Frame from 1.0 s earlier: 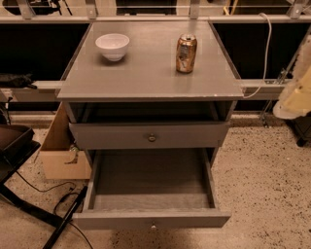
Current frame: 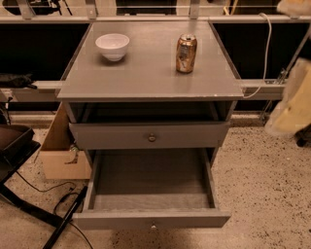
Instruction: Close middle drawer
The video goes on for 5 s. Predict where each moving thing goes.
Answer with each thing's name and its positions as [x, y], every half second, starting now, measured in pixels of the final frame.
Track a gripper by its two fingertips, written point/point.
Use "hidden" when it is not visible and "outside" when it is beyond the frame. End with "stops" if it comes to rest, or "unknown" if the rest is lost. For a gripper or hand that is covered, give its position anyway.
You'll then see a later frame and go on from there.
robot gripper: [278, 8]/[269, 130] [269, 45]/[257, 162] [267, 74]/[250, 190] [253, 140]/[229, 224] [247, 176]/[220, 242] [241, 194]/[217, 247] [231, 204]/[214, 247] [206, 225]/[200, 247] [194, 239]/[191, 246] [185, 232]/[184, 237] [183, 233]/[182, 237]

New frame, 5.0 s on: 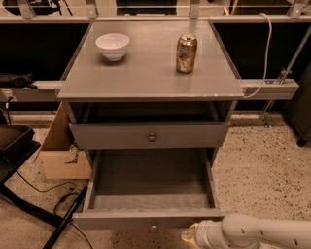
gray wooden drawer with knob: [152, 189] [152, 187] [152, 185] [152, 180] [152, 174] [152, 166] [152, 155] [152, 149] stops
robot gripper: [183, 233]/[182, 237] [182, 228]/[179, 234] [181, 223]/[176, 231] [178, 219]/[176, 224] [177, 210]/[175, 215] [177, 199]/[176, 204] [178, 191]/[177, 195] [179, 174]/[178, 178] [179, 168]/[178, 172] [179, 168]/[177, 176] [179, 168]/[177, 177]

